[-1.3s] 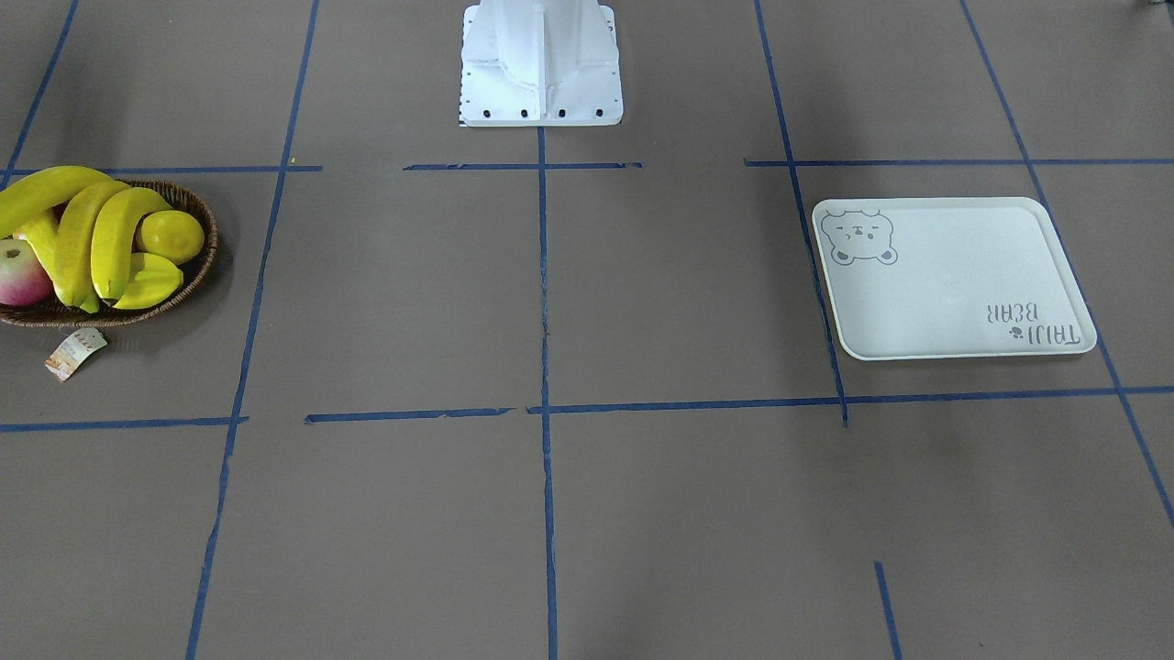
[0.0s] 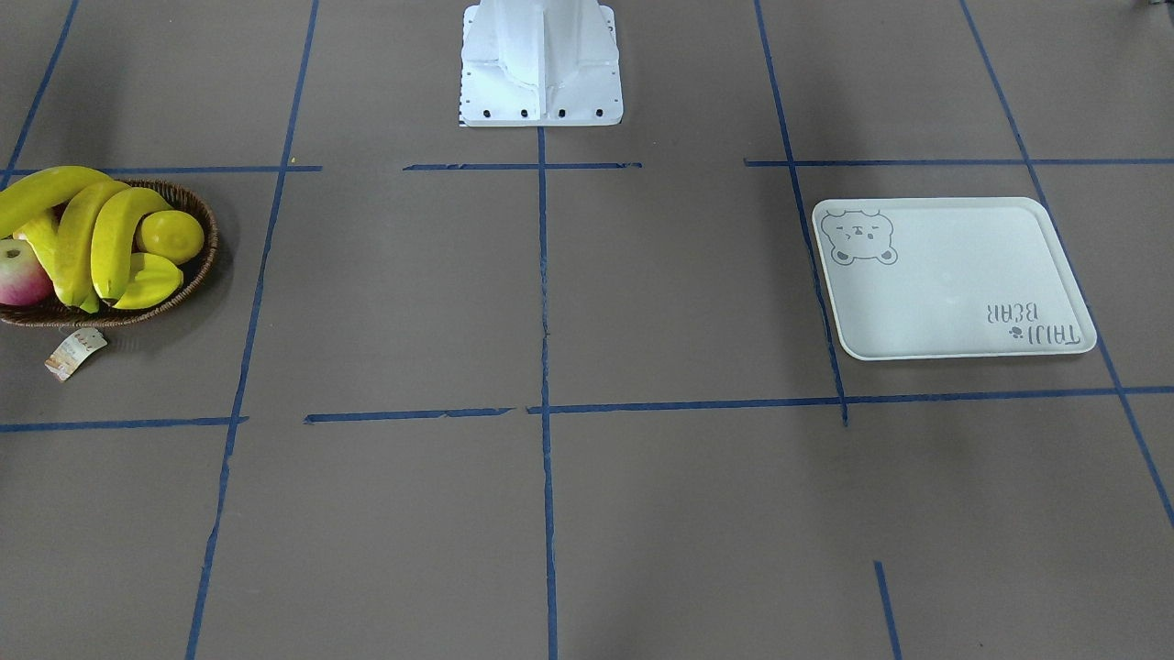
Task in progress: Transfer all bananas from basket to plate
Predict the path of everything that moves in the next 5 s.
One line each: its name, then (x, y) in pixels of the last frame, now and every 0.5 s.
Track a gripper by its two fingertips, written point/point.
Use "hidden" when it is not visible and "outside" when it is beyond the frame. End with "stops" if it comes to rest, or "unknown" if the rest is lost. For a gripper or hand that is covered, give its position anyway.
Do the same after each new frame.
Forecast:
yellow banana: (37, 194) (37, 194) (37, 194) (37, 194) (37, 194) (37, 192) (42, 163) (51, 122) (59, 133) (66, 145) (142, 176)
yellow banana: (119, 236) (119, 236) (119, 236) (119, 236) (119, 236) (119, 236) (118, 226) (116, 211) stops
yellow banana: (79, 236) (79, 236) (79, 236) (79, 236) (79, 236) (79, 236) (78, 226) (77, 209) stops
wicker fruit basket: (95, 255) (95, 255) (95, 255) (95, 255) (95, 255) (95, 255) (97, 243) (99, 226) stops
robot's left gripper: outside outside outside outside outside outside outside outside outside/(1171, 161) outside/(1152, 190) outside/(1118, 231)
robot's right gripper: outside outside (13, 220)/outside (32, 221)/outside (36, 229)/outside (30, 229)/(0, 221) (29, 195)/outside (35, 156)/(5, 155) (13, 149)/outside (29, 182)/(5, 186) (89, 210)/(65, 213)

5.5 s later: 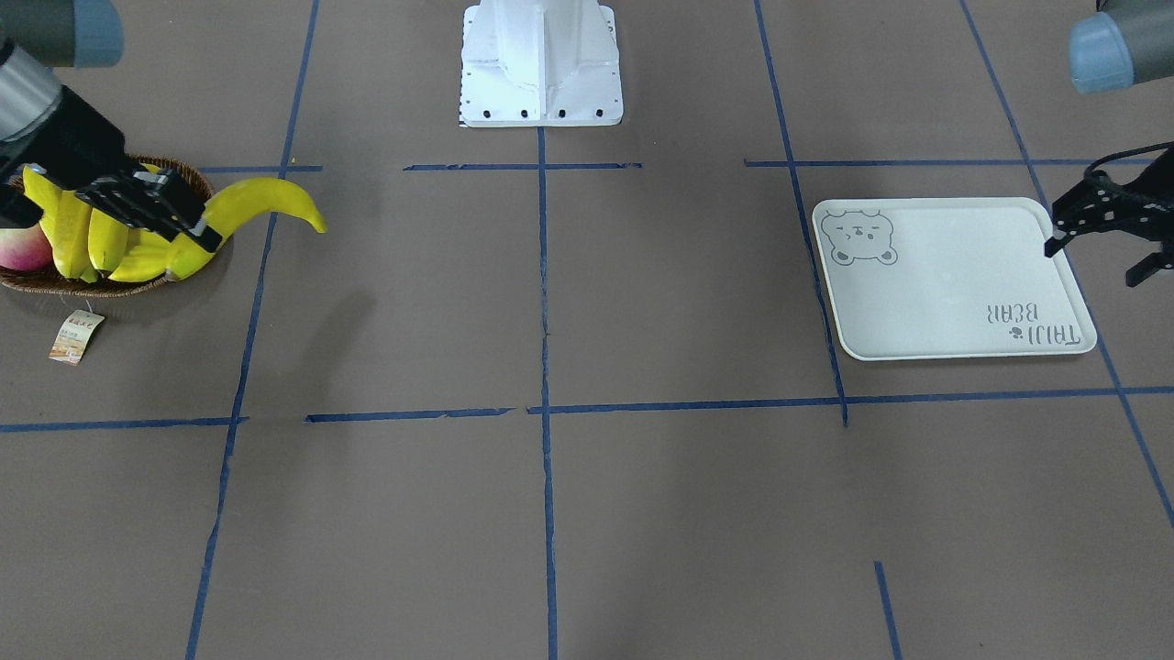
yellow banana: (238, 213) (380, 218) (462, 219) (509, 213) (527, 200) (546, 186) (548, 184) (551, 186) (554, 190) (562, 202) (602, 232)
robot's left gripper: (1124, 281)/(1048, 253) (903, 282)/(842, 244) (715, 225)/(664, 177) (614, 178)/(570, 119) (584, 175)/(540, 116) (583, 186)/(538, 129) (577, 184)/(534, 129) (568, 178)/(533, 134) (559, 171)/(539, 146) (563, 177)/(542, 153) (593, 215)/(570, 195)
robot's right gripper: (218, 246)/(194, 246) (369, 252)/(346, 253) (452, 251)/(431, 257) (505, 246)/(485, 252) (527, 230)/(507, 236) (539, 216)/(518, 222) (544, 213)/(524, 219) (545, 216)/(524, 222) (549, 220)/(523, 228) (550, 224)/(504, 237) (523, 252)/(475, 257)

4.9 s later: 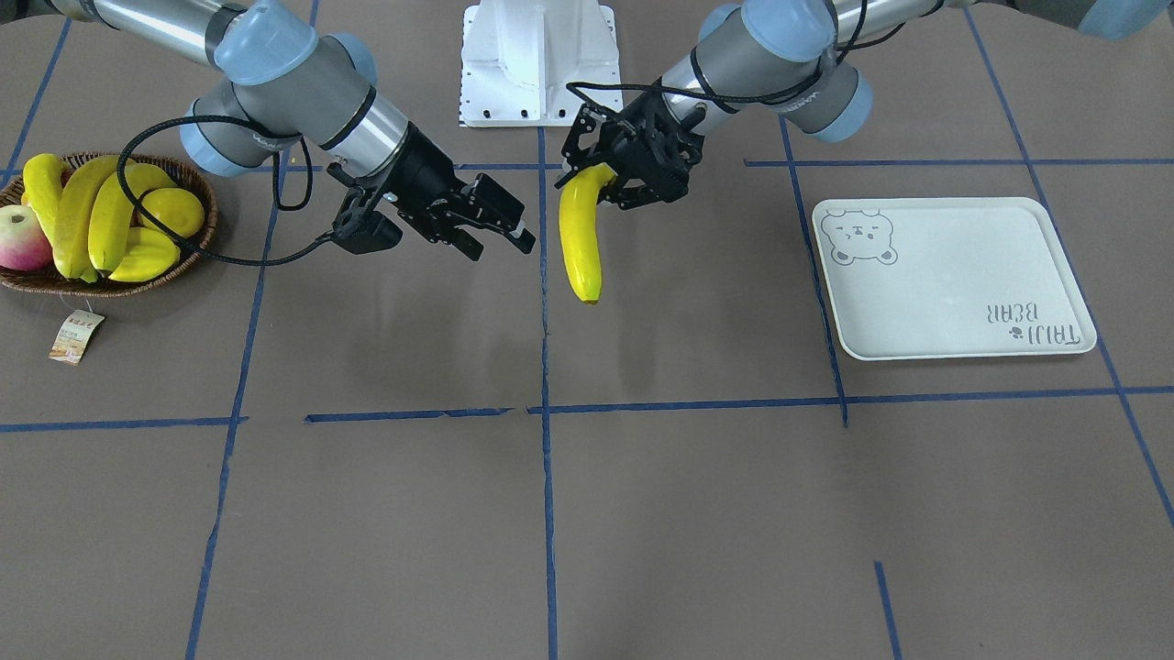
yellow banana: (580, 227) (709, 257) (839, 285) (966, 266) (1019, 261) (1030, 266) (1040, 269) (1037, 278) (1033, 287) stops
robot's left gripper: (582, 207)/(559, 186) (668, 255)/(643, 241) (820, 261)/(792, 256) (965, 243)/(936, 241) (1007, 244)/(978, 241) (1018, 252)/(992, 248) (1021, 244)/(996, 240) (1025, 252)/(999, 248) (1035, 265)/(1008, 260) (1054, 267)/(1014, 260) (1072, 252)/(1017, 239)
robot's right gripper: (529, 248)/(481, 255) (477, 276)/(422, 273) (397, 261)/(332, 254) (246, 249)/(172, 249) (103, 237)/(22, 247) (67, 231)/outside stops

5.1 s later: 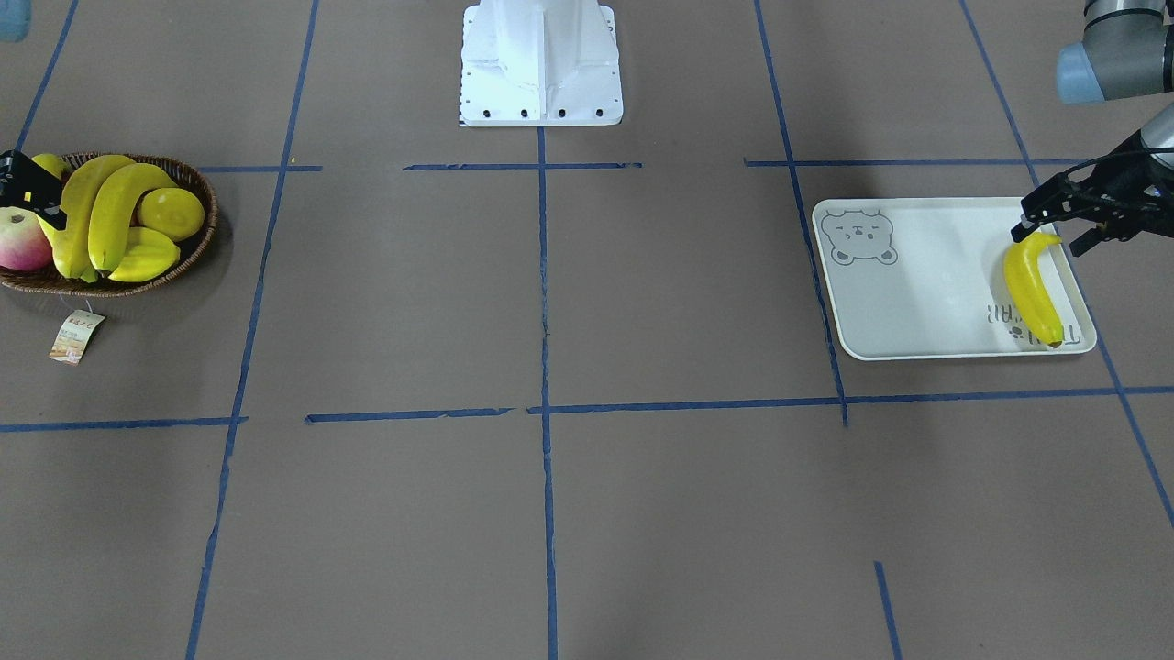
yellow banana: (116, 211) (116, 211) (116, 211) (116, 211) (116, 211) (116, 211) (116, 211) (117, 211) (125, 213) (133, 215) (202, 217)
robot's right gripper: (62, 224)/outside (49, 180)/outside (71, 178)/outside (146, 198)/(75, 192) (172, 199)/(109, 191) (168, 201)/(107, 192) (158, 198)/(95, 189) (156, 200)/(98, 190) (152, 202)/(120, 197) (152, 202)/(122, 198) (157, 183)/(127, 179)

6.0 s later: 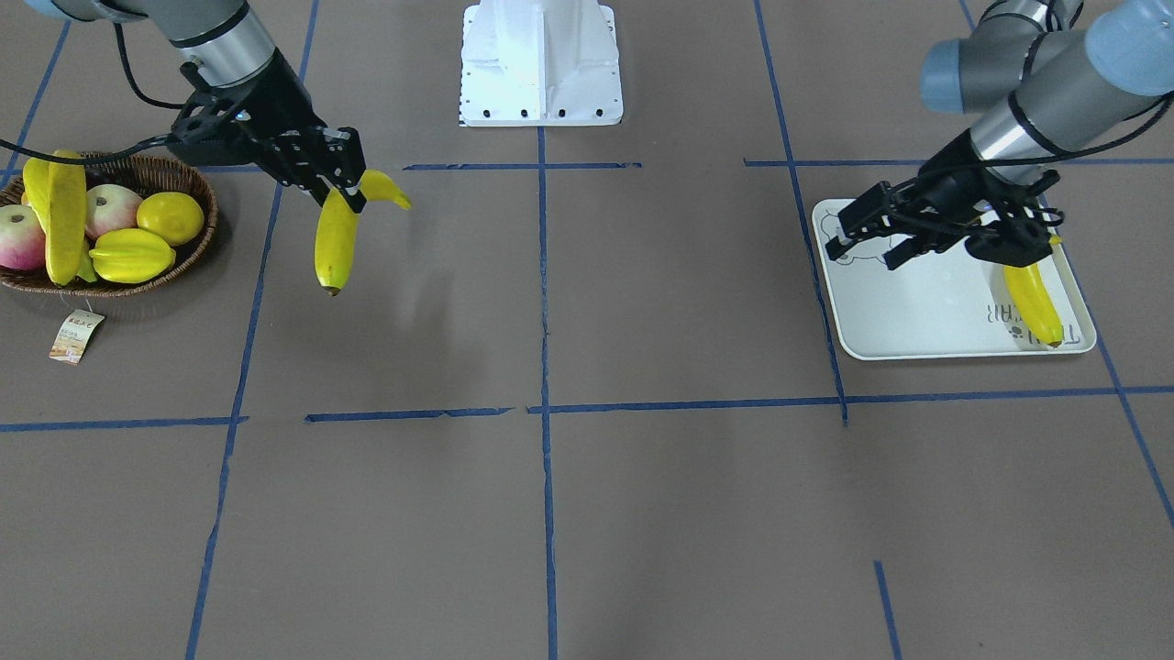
yellow banana: (345, 222) (443, 207) (486, 195) (517, 184) (526, 180) (527, 180) (528, 180) (532, 182) (568, 201) (675, 224) (802, 239)
robot's left gripper: (886, 265)/(831, 255) (721, 233)/(665, 222) (617, 219)/(556, 205) (565, 207)/(503, 194) (550, 203)/(493, 192) (533, 205)/(500, 198) (530, 205)/(504, 200) (532, 208)/(509, 203) (562, 227)/(540, 224) (683, 271)/(663, 273) (819, 275)/(802, 280)
robot's right gripper: (359, 208)/(334, 209) (461, 194)/(436, 195) (507, 170)/(482, 174) (534, 161)/(509, 166) (543, 156)/(518, 161) (544, 156)/(519, 161) (545, 156)/(520, 161) (556, 145)/(501, 157) (532, 154)/(472, 165) (446, 203)/(382, 204) (348, 235)/(279, 228)

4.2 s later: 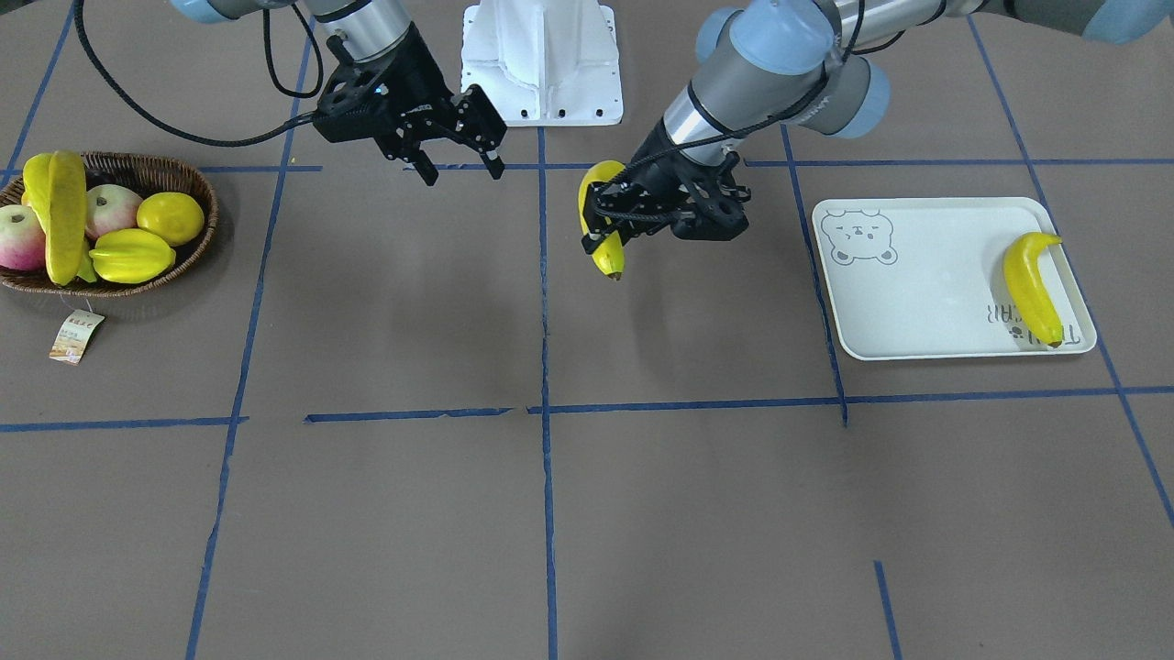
yellow banana: (602, 216) (729, 230) (836, 244) (898, 257) (961, 270) (1009, 281) stops
robot's left gripper: (605, 248)/(584, 247) (746, 277)/(728, 281) (865, 272)/(848, 278) (969, 286)/(950, 293) (1021, 306)/(1002, 312) (1027, 310)/(1008, 317) (1041, 296)/(1000, 309) (1039, 278)/(990, 289) (999, 270)/(948, 273) (993, 269)/(942, 271) (987, 269)/(936, 270)
robot's right gripper: (498, 175)/(437, 182) (406, 221)/(339, 217) (299, 240)/(227, 234) (203, 241)/(125, 241) (174, 238)/(94, 241) (173, 238)/(93, 242) (174, 238)/(93, 242) (158, 233)/(77, 237) (99, 195)/(17, 201) (74, 197)/outside (93, 185)/(14, 191)

